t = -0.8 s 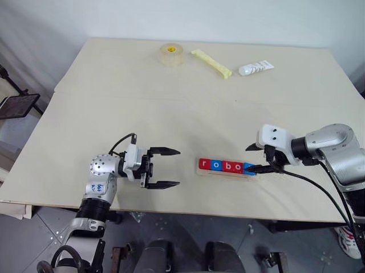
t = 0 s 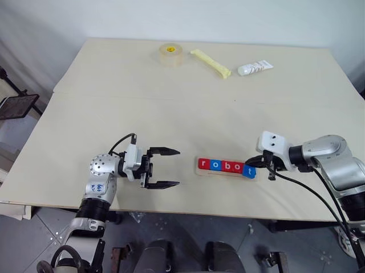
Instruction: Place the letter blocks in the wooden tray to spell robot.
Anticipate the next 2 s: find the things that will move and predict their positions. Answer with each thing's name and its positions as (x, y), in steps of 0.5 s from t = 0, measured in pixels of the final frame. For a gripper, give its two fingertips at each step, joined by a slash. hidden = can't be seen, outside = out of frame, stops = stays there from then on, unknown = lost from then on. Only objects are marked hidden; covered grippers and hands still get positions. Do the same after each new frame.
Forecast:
right gripper: (245, 162)/(246, 164) (246, 159)/(246, 161) (246, 179)/(246, 181) (252, 174)/(252, 176) (264, 166)/(263, 170)

